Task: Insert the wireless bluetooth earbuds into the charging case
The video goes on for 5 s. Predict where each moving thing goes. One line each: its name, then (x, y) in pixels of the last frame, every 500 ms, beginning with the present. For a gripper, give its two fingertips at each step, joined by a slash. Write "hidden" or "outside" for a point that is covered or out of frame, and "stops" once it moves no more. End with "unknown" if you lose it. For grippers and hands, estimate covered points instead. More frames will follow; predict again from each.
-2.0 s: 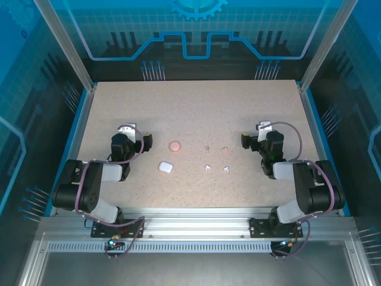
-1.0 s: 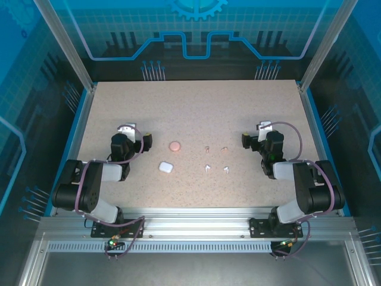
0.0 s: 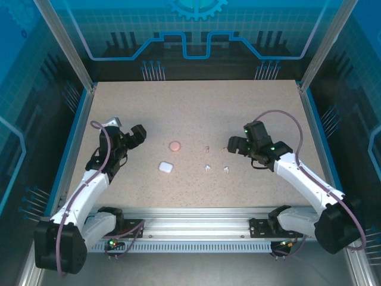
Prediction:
white charging case: (166, 167) (166, 167) (166, 167) (166, 167) (166, 167) (170, 168) (184, 170) (190, 170) (189, 170) (190, 151) (187, 138)
robot's left gripper: (123, 138)/(140, 128) (128, 135)/(145, 123) (123, 135)/(138, 121) (118, 137)/(132, 121) (117, 137)/(130, 121) (120, 137)/(133, 121) (135, 145)/(146, 129) (138, 147)/(149, 131) (143, 143)/(151, 128) (151, 150)/(159, 138) (168, 151)/(178, 146)
robot's right gripper: (233, 144)/(253, 148) (185, 151)/(206, 154) (167, 161)/(187, 166) (162, 162)/(180, 167) (159, 165)/(175, 170) (163, 167)/(176, 169) (184, 169)/(197, 170) (184, 169)/(199, 169) (184, 169)/(197, 170) (185, 150)/(197, 154) (182, 130)/(192, 138)

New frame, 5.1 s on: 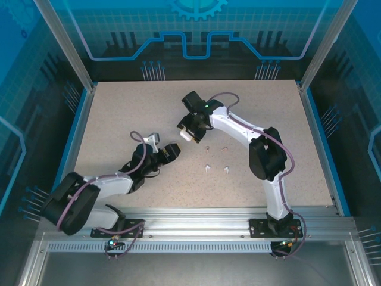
robot's left gripper: (170, 150)/(179, 146) (179, 141)/(185, 139) (183, 138)/(185, 137) (183, 137)/(185, 136) (183, 137)/(185, 136) (183, 137)/(185, 137) (185, 143)/(187, 143) (187, 144)/(189, 144) (187, 144)/(188, 143) (187, 141)/(189, 141) (187, 140)/(189, 140)
robot's right gripper: (182, 130)/(192, 138) (179, 132)/(190, 141) (179, 131)/(189, 139) (179, 130)/(189, 138) (177, 129)/(190, 140) (203, 124)/(218, 134) (202, 143)/(216, 143) (191, 140)/(203, 138) (197, 140)/(208, 140) (201, 143)/(211, 143) (197, 142)/(203, 142)

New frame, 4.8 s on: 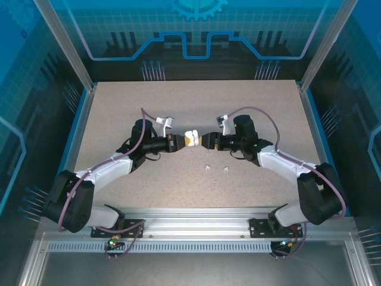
white charging case: (192, 138) (190, 138) (188, 149) (187, 157) stops
robot's left gripper: (187, 141)/(189, 141) (188, 140)/(188, 140) (174, 137)/(183, 136) (165, 136)/(177, 134) (160, 136)/(173, 131) (168, 153)/(178, 146) (176, 162)/(185, 157) (180, 158)/(188, 154) (183, 157)/(190, 155) (185, 159)/(190, 158) (187, 161)/(191, 160)
robot's right gripper: (200, 140)/(207, 141) (195, 143)/(195, 143) (196, 138)/(196, 138) (194, 141)/(199, 141) (191, 149)/(199, 148) (191, 149)/(199, 149) (196, 152)/(201, 154) (195, 154)/(198, 156) (193, 155)/(196, 156) stops

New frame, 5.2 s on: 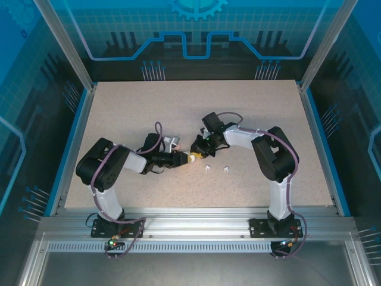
white charging case: (188, 157) (187, 148) (183, 134) (177, 125) (175, 125) (171, 126) stops
robot's left gripper: (188, 161)/(190, 160) (188, 156)/(190, 156) (185, 138)/(187, 140) (178, 127)/(182, 130) (175, 128)/(178, 131) (171, 130)/(175, 132) stops
robot's right gripper: (191, 153)/(194, 155) (194, 137)/(203, 143) (216, 126)/(228, 132) (218, 148)/(231, 151) (209, 155)/(223, 157) (206, 165)/(218, 166) (204, 165)/(215, 167) (204, 167)/(213, 169) (205, 166)/(213, 169) (206, 166)/(213, 169) (208, 167)/(212, 168)

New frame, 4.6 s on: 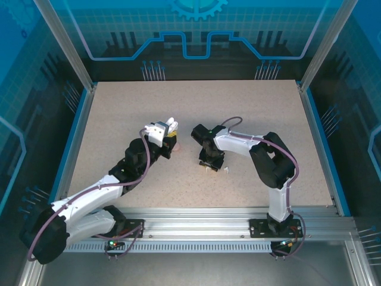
white charging case: (171, 126) (172, 125) (173, 125) (179, 119) (189, 115) (192, 119) (194, 118) stops
white earbud: (208, 168) hidden hidden hidden (195, 114) (190, 123) hidden hidden hidden hidden hidden
robot's left gripper: (171, 130)/(175, 132) (172, 130)/(176, 132) (172, 130)/(176, 132) (178, 121)/(182, 124) (191, 118)/(195, 122) (195, 123)/(198, 127) (196, 123)/(199, 127) stops
robot's right gripper: (207, 166)/(213, 169) (208, 165)/(212, 166) (208, 145)/(212, 146) (204, 107)/(208, 107) (195, 103)/(198, 102) (191, 117)/(194, 116) (192, 119)/(195, 118) (193, 120)/(195, 118) (190, 120)/(193, 118) (192, 120)/(195, 118) (195, 118)/(197, 117)

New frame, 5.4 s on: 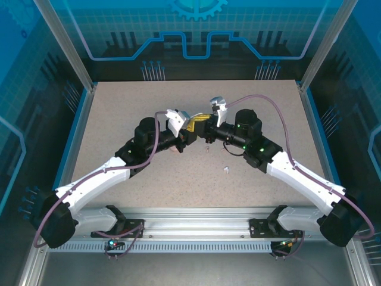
white charging case: (195, 120) (195, 120) (195, 120) (197, 119) (198, 117) (199, 117) stops
white earbud: hidden hidden hidden hidden hidden (196, 123) (196, 123) hidden hidden (203, 119) (202, 120)
robot's left gripper: (197, 125)/(200, 129) (197, 125)/(200, 129) (197, 126)/(199, 129) (198, 124)/(201, 128) (199, 121)/(202, 125) stops
robot's right gripper: (191, 121)/(194, 120) (192, 121)/(194, 119) (193, 120)/(195, 118) (194, 120)/(196, 118) (196, 117)/(198, 115) (197, 114)/(200, 113) (197, 115)/(199, 114) (195, 117)/(197, 115) (193, 120)/(201, 113) (222, 107)/(233, 107) (214, 116)/(225, 118)

